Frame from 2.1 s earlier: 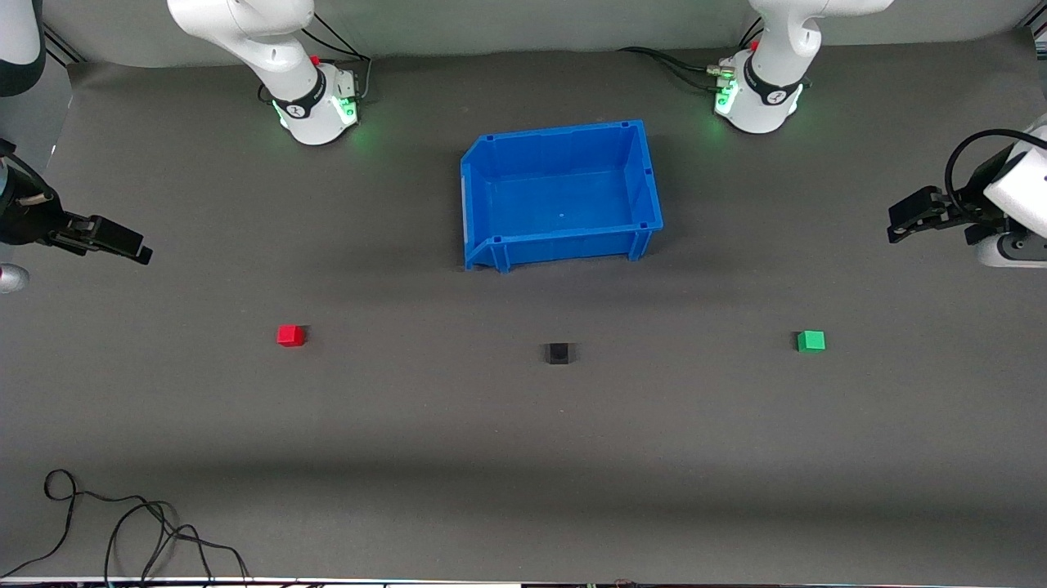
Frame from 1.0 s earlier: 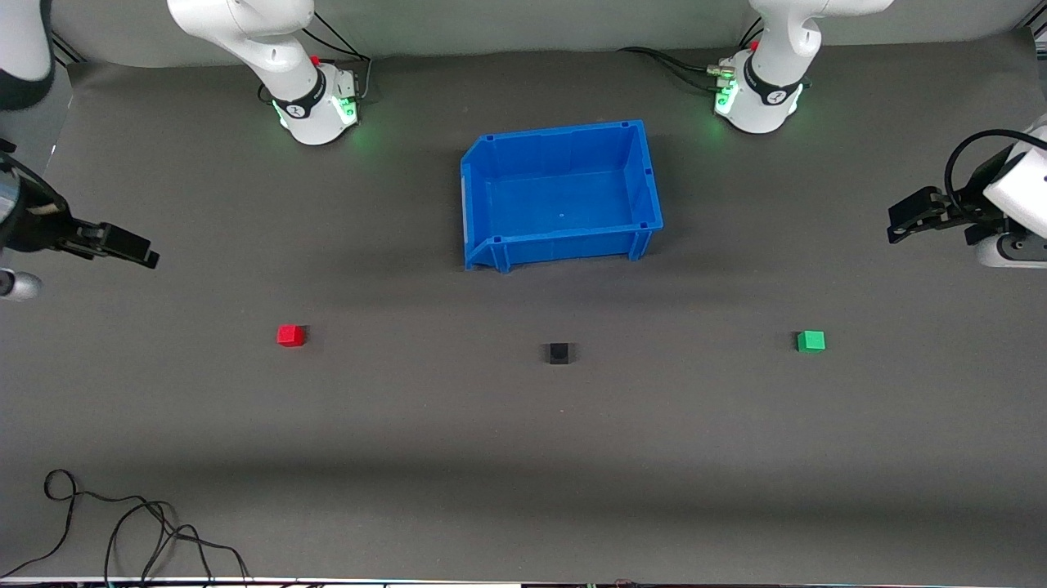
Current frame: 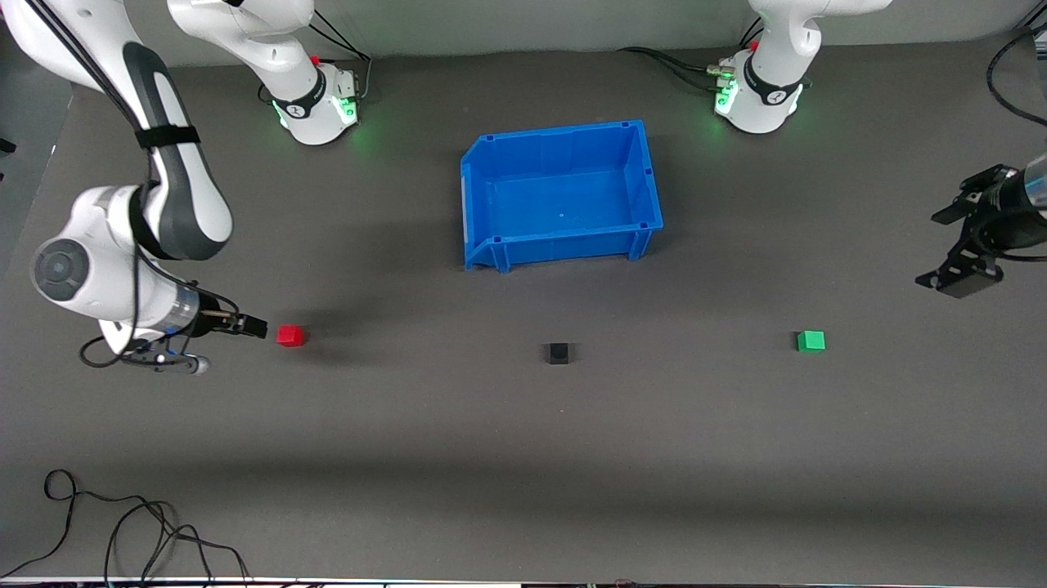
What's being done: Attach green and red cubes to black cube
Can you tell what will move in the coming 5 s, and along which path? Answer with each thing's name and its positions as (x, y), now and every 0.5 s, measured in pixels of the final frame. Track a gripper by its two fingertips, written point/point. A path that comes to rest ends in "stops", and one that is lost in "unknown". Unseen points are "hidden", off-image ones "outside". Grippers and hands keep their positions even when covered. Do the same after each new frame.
red cube: (290, 335) (290, 335) (290, 335) (290, 335) (290, 335) (290, 335) (290, 335) (314, 342) (346, 352) (427, 366) (475, 363)
green cube: (811, 341) (811, 341) (811, 341) (811, 341) (811, 341) (811, 341) (810, 340) (819, 354) (831, 373) (744, 381) (646, 369)
robot's left gripper: (921, 279)/(936, 222) (911, 321)/(904, 265) (861, 347)/(850, 298) (836, 357)/(827, 313) (826, 356)/(819, 314) (819, 357)/(812, 316) (815, 353)/(810, 326) (817, 355)/(814, 338) (834, 382)/(829, 363) (748, 392)/(744, 372) (646, 379)/(645, 361)
robot's right gripper: (218, 327)/(262, 333) (246, 340)/(287, 346) (268, 345)/(308, 350) (276, 345)/(310, 349) (279, 343)/(311, 347) (283, 344)/(308, 347) (288, 345)/(304, 347) (290, 347)/(305, 354) (338, 355)/(346, 368) (422, 363)/(424, 380) (472, 358)/(472, 376)

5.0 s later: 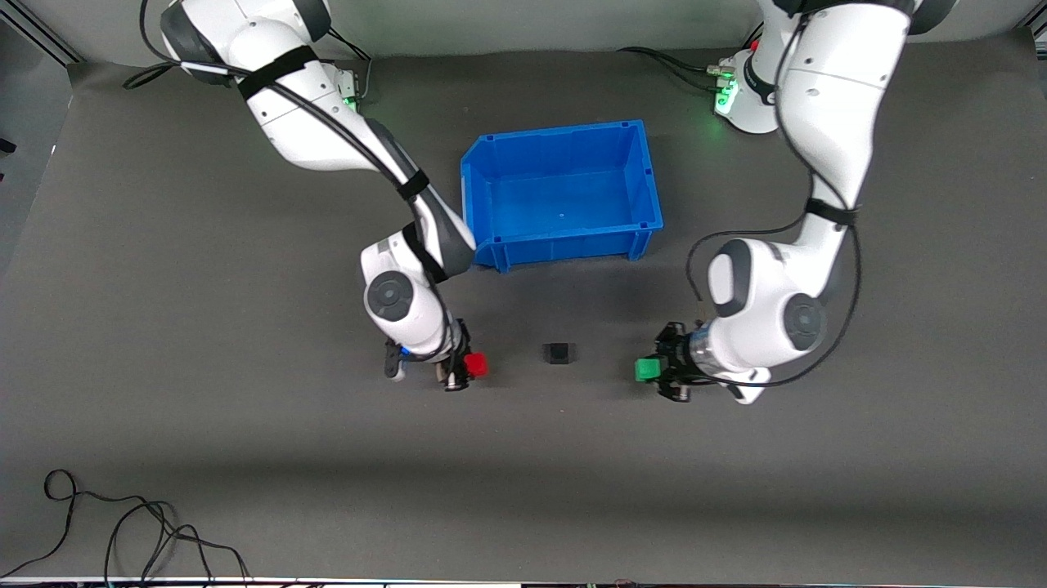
red cube: (474, 364) (501, 345) (510, 343) (514, 349) (522, 353) stops
green cube: (648, 369) (606, 358) (587, 354) (577, 354) (567, 354) stops
robot's left gripper: (647, 380)/(646, 362) (602, 367)/(602, 350) (587, 366)/(586, 349) (578, 364)/(577, 348) (568, 363)/(566, 346) (561, 364)/(559, 347) (577, 385)/(572, 347) (691, 402)/(692, 355) (816, 379)/(835, 334) (892, 317)/(934, 287) (893, 270)/(955, 262)
robot's right gripper: (471, 359)/(470, 377) (494, 337)/(492, 355) (501, 338)/(500, 355) (507, 344)/(505, 362) (513, 347)/(509, 364) (518, 344)/(515, 361) (520, 342)/(517, 359) (523, 344)/(519, 370) (499, 343)/(503, 390) (364, 289)/(392, 338) (169, 245)/(221, 273)

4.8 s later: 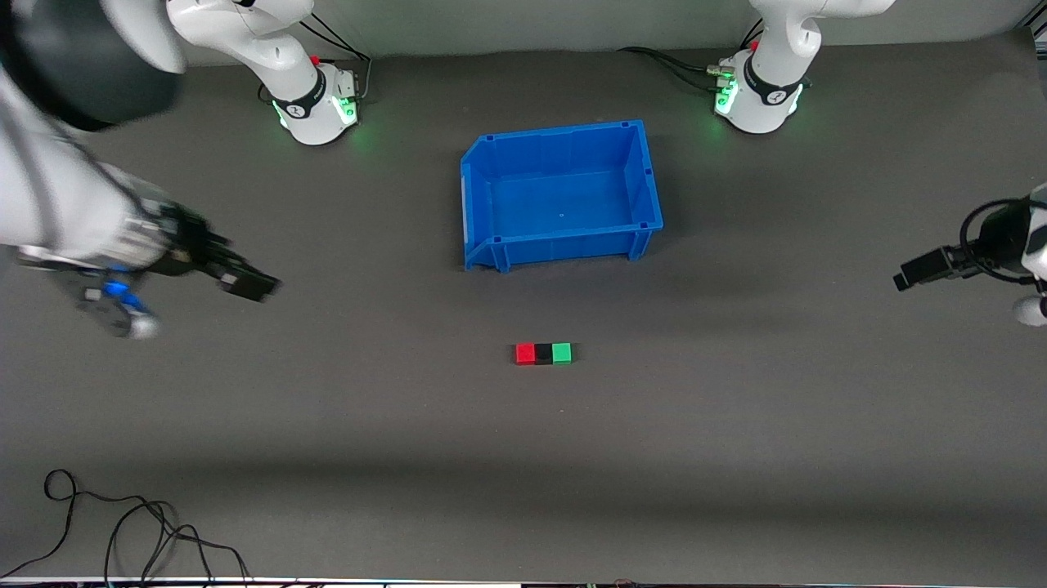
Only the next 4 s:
robot's left gripper: (898, 283)/(957, 271) (881, 253)/(950, 249) (897, 251)/(966, 248) (902, 251)/(972, 248) (898, 249)/(967, 246) (894, 242)/(964, 240) stops
robot's right gripper: (227, 248)/(272, 285) (74, 241)/(131, 257) (68, 243)/(125, 259) (70, 245)/(127, 260) (68, 248)/(124, 263) (68, 243)/(123, 253) (79, 245)/(139, 250) (89, 248)/(151, 254) (86, 249)/(147, 256)

